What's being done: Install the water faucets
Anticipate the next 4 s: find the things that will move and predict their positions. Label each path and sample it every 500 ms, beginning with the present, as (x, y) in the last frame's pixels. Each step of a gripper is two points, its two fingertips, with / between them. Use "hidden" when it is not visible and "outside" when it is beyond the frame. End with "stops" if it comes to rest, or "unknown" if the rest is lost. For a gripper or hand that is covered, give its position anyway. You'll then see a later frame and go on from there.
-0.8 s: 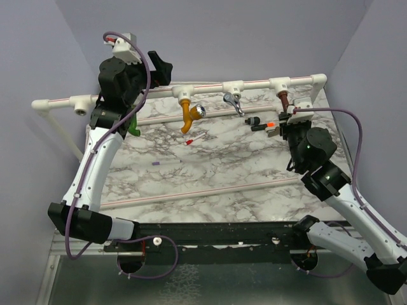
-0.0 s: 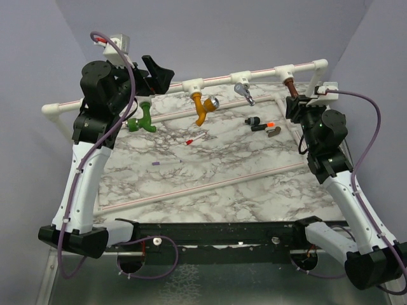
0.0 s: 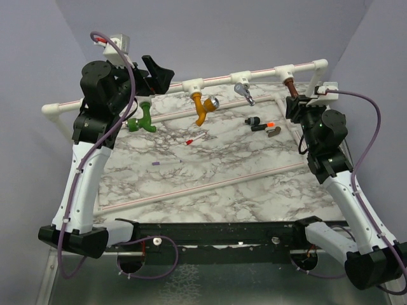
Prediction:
robot's left gripper: (149, 71)/(173, 71) (147, 78)/(171, 79) (148, 77)/(172, 77) (152, 76)/(175, 76) (154, 79)/(176, 82) (146, 100)/(170, 104) (143, 109)/(169, 116) (130, 109)/(159, 119) (111, 102)/(141, 120)
robot's right gripper: (288, 97)/(299, 97) (288, 96)/(300, 97) (283, 95)/(302, 95) (289, 103)/(314, 104) (293, 132)/(318, 136) (277, 151)/(298, 154) (283, 149)/(304, 154) (276, 146)/(297, 147) (276, 144)/(297, 145)

